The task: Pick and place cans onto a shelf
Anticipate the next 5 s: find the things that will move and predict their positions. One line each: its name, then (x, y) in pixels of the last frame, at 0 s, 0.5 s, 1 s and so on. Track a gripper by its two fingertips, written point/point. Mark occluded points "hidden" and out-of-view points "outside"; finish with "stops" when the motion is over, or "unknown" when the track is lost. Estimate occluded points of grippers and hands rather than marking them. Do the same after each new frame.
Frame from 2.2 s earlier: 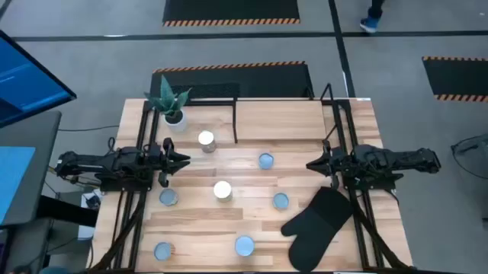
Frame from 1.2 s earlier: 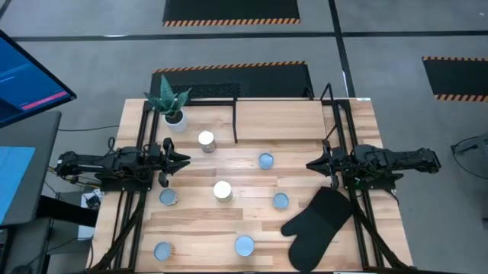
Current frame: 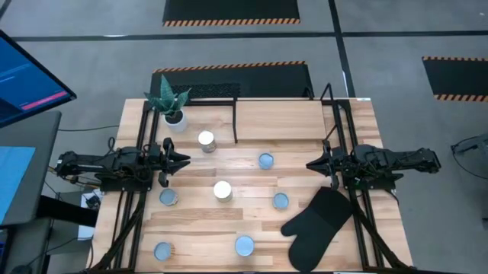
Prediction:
robot's left gripper: (190, 158)/(190, 162) (190, 158)/(190, 162) (189, 153)/(189, 156) (189, 152)/(189, 155) (188, 147)/(189, 150) stops
robot's right gripper: (307, 167)/(306, 164) (309, 162)/(308, 160) (313, 158)/(312, 155) (317, 155)/(316, 152) (301, 164)/(300, 161) (282, 175)/(281, 172) (283, 189)/(282, 187) (281, 194)/(280, 186) (278, 200)/(277, 193) (275, 188)/(275, 187) (290, 161)/(290, 160)

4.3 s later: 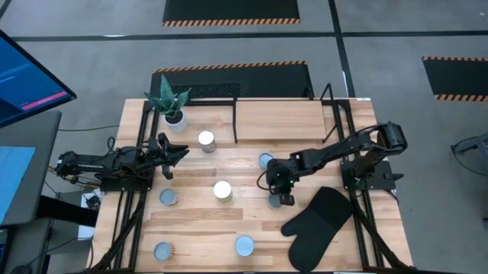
short can with yellow label: (275, 200) hidden hidden hidden hidden hidden hidden (306, 107) stops
robot's right gripper: (273, 194)/(273, 192) (284, 174)/(284, 173) (297, 144)/(297, 143) (303, 114)/(303, 113) (303, 102)/(303, 102) (304, 104)/(306, 103) (307, 101)/(309, 99) (297, 104)/(298, 102) (292, 110)/(293, 108) (299, 107)/(299, 105) (288, 121)/(288, 119)

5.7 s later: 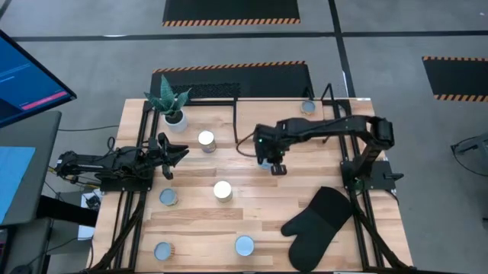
robot's right gripper: (266, 163)/(265, 160) (264, 167)/(263, 162) (265, 171)/(263, 163) (267, 169)/(265, 162) (267, 167)/(267, 162) (269, 167)/(269, 166) (283, 160)/(283, 159) (291, 135)/(291, 134) (302, 121)/(302, 119) (306, 125)/(307, 124) (305, 129)/(306, 128)

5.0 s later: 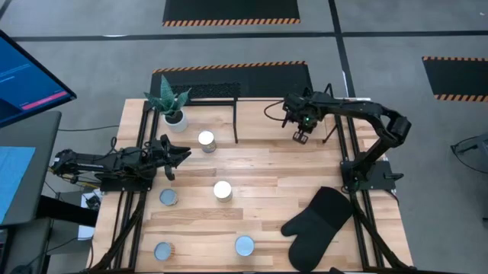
tall silver can: (207, 142) (207, 142) (207, 142) (207, 142) (207, 142) (207, 142) (207, 142) (210, 144) (216, 148) (227, 156) (231, 157)
robot's left gripper: (190, 149)/(191, 152) (190, 149)/(191, 152) (190, 149)/(191, 152) (190, 149)/(191, 152) (188, 145)/(189, 148) (193, 141)/(195, 145) (198, 124)/(201, 127) (193, 123)/(196, 125) (210, 140)/(211, 140) (223, 154)/(223, 155) (214, 152)/(214, 152)
robot's right gripper: (305, 129)/(306, 128) (305, 130)/(306, 127) (307, 129)/(308, 126) (299, 128)/(301, 126) (286, 161)/(286, 158) (285, 169)/(284, 166) stops

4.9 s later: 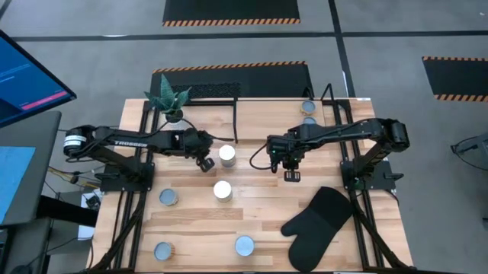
tall silver can: (227, 156) (249, 158) (264, 160) (264, 161) (264, 161) (264, 161) (264, 161) (264, 160) (264, 160) (264, 159) (263, 155)
tall can with green label: (223, 191) (223, 191) (223, 191) (227, 191) (246, 189) (253, 189) stops
robot's left gripper: (210, 151)/(210, 151) (237, 158)/(237, 158) (208, 155)/(208, 155) (200, 186)/(200, 186) (224, 187)/(224, 187) (208, 175)/(208, 175) (208, 176)/(208, 176) (218, 169)/(218, 169) (229, 173)/(229, 173) (232, 171)/(232, 177) (231, 171)/(231, 178)
robot's right gripper: (285, 167)/(285, 163) (287, 167)/(287, 164) (281, 166)/(281, 163) (280, 166)/(280, 163) (282, 167)/(282, 163) (267, 155)/(267, 152) (268, 150)/(267, 146) (264, 148)/(264, 145) (265, 146)/(265, 143) (265, 151)/(264, 143) (263, 155)/(263, 148)

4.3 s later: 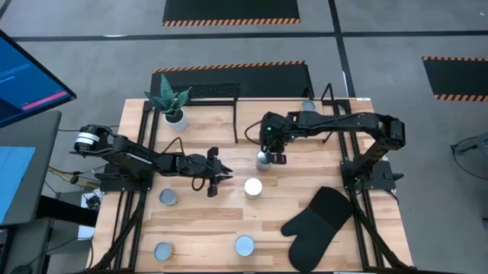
tall silver can: (264, 160) (264, 157) (263, 153) (263, 150) (265, 137) (268, 124) (268, 124) (268, 124) (268, 124) (258, 121) (251, 120)
robot's right gripper: (266, 150)/(265, 144) (264, 154)/(263, 146) (264, 151)/(264, 150) (266, 139)/(266, 139) (265, 116)/(265, 116) (270, 116)/(271, 114) (272, 112)/(273, 110) (287, 120)/(288, 118) (279, 127)/(280, 125) (266, 123)/(267, 121) (257, 120)/(258, 118)

